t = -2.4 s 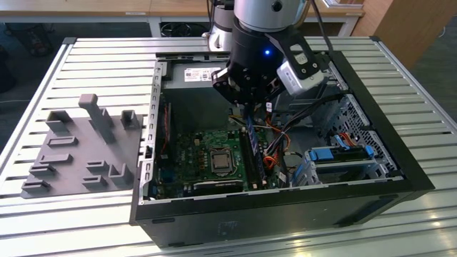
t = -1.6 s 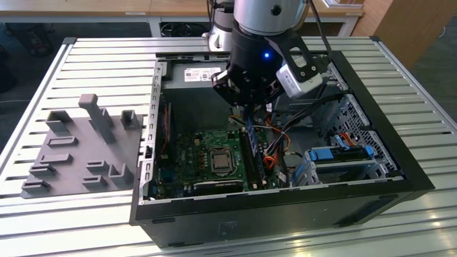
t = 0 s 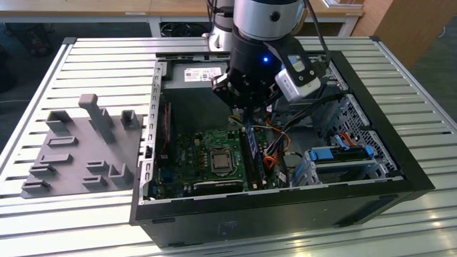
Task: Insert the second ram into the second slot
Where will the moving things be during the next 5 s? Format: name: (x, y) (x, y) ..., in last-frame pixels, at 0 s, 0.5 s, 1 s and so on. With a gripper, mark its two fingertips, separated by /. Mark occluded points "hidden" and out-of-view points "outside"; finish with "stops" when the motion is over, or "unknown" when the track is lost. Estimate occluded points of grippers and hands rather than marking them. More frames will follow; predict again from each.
gripper: (249, 119)/(247, 120) (248, 120)/(246, 120) (248, 121)/(246, 121) (248, 121)/(246, 121) (248, 122)/(246, 122) (248, 123)/(246, 124) (247, 125)/(246, 125) (247, 127)/(245, 127) stops

